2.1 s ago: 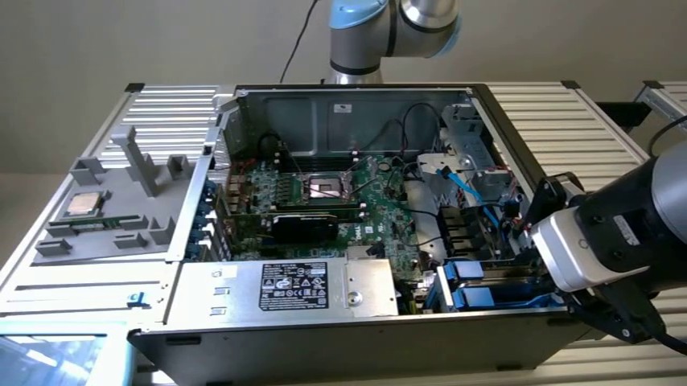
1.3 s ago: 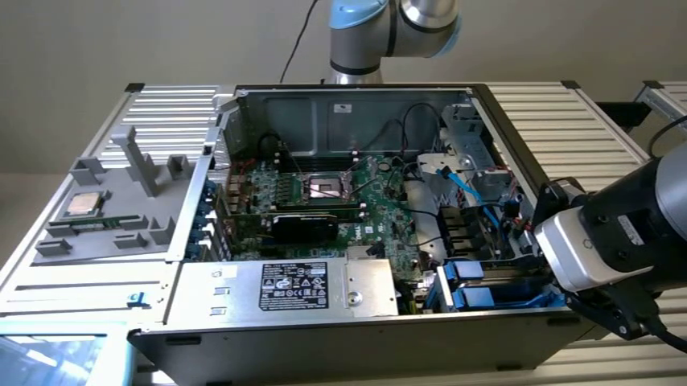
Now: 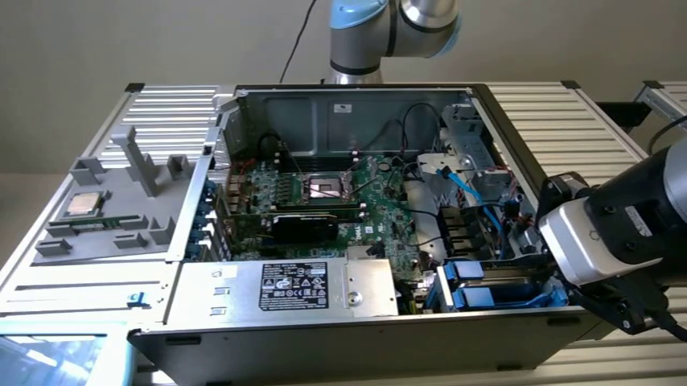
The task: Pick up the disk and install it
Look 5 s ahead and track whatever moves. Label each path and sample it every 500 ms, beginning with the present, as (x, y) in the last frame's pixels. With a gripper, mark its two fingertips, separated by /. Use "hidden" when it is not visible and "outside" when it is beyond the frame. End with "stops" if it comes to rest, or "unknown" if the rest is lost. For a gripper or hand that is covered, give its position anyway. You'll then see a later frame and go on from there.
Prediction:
black robot gripper: (509, 259)/(513, 268) (508, 259)/(512, 268) (505, 259)/(509, 268) (501, 260)/(505, 269) (498, 261)/(503, 269) stops

